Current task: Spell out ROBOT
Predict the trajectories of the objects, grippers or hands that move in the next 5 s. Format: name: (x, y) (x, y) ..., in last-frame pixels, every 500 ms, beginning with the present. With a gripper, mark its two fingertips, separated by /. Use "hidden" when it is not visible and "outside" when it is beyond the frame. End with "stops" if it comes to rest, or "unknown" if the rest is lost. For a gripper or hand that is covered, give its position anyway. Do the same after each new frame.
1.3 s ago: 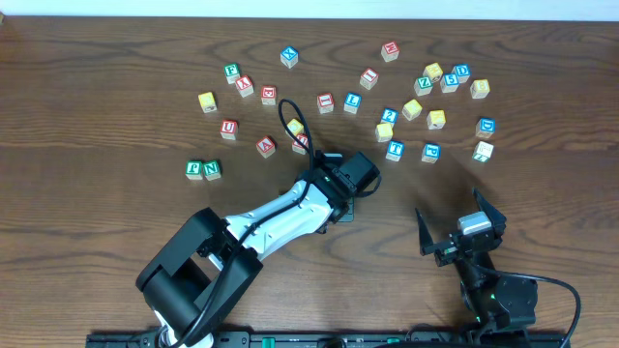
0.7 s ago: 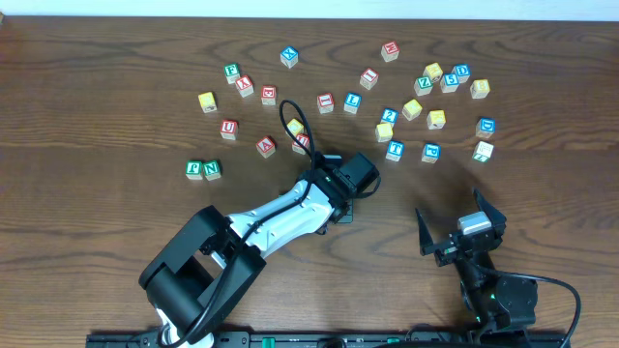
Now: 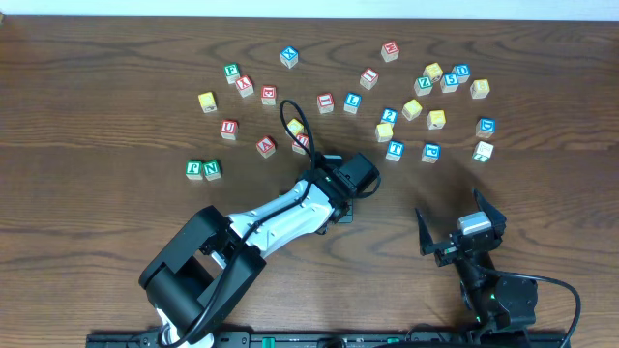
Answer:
robot's left gripper: (317, 207)/(334, 208) (319, 203)/(336, 205) (325, 188)/(344, 191) (332, 174)/(351, 179) (331, 171)/(348, 180) (303, 162)/(321, 170) (213, 145)/(232, 143) (196, 148)/(213, 142) (178, 154)/(196, 148) stops
robot's right gripper: (419, 209)/(470, 191) (419, 209)/(470, 191) (419, 209)/(470, 191) (419, 209)/(470, 191) (419, 209)/(470, 191) (419, 209)/(470, 191) (419, 209)/(470, 191) (419, 209)/(470, 191) (419, 209)/(470, 191) (419, 209)/(470, 191) (430, 199)/(489, 176)

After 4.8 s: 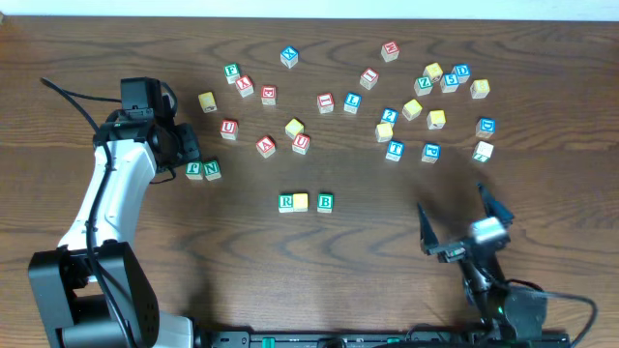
robot's right gripper: (422, 203)/(476, 183) (419, 144)/(472, 120) (390, 124)/(430, 116) (408, 99)/(456, 99) (409, 107)/(453, 100) (404, 101)/(442, 84) (408, 115)/(446, 102) (402, 118)/(436, 106) (405, 120)/(437, 109) (406, 103)/(434, 93) (406, 110)/(428, 103)

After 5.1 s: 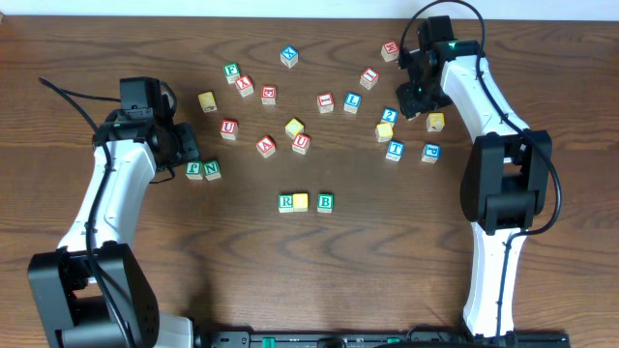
yellow O block: (412, 109) (412, 109) (412, 109) hidden hidden (417, 81) (380, 109) hidden hidden hidden hidden
robot's right gripper: (406, 110)/(428, 103) (403, 110)/(423, 103) (403, 111)/(422, 105) (407, 114)/(421, 110) (411, 113)/(418, 111) (417, 93)/(425, 91) (353, 139)/(362, 137) (341, 190)/(349, 190) (335, 208)/(343, 207) (331, 206)/(338, 205) (328, 203)/(335, 202)

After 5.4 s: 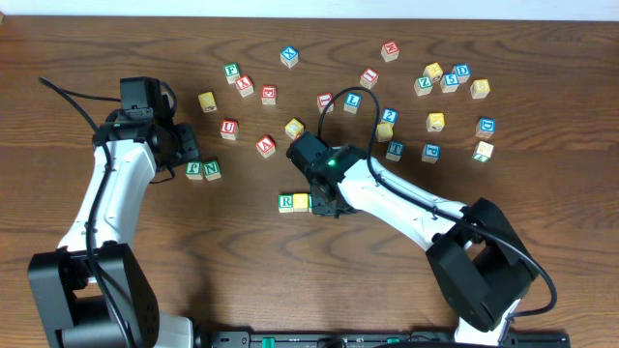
robot's right gripper: (336, 205)/(344, 204) (332, 205)/(340, 204) (334, 207)/(342, 207) (328, 211)/(347, 209) (329, 206)/(349, 205) (348, 167)/(384, 167) (388, 144)/(422, 154) (397, 138)/(427, 149) (391, 141)/(419, 153) stops

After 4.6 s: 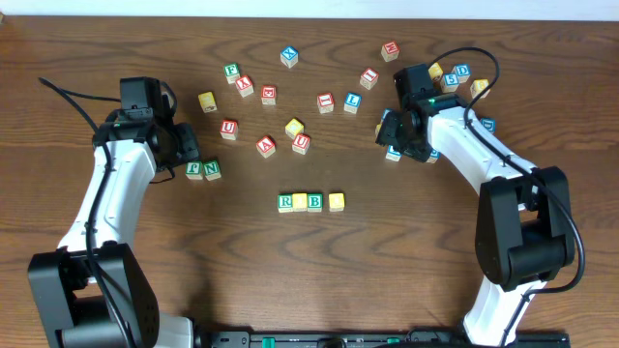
robot's right gripper: (386, 138)/(411, 149) (390, 141)/(415, 152) (391, 142)/(415, 153) (390, 143)/(408, 152) (387, 148)/(405, 157) (390, 149)/(403, 155) (393, 152)/(401, 155) (390, 156)/(399, 159) (361, 171)/(370, 172) (364, 192)/(373, 193) (353, 205)/(362, 205)

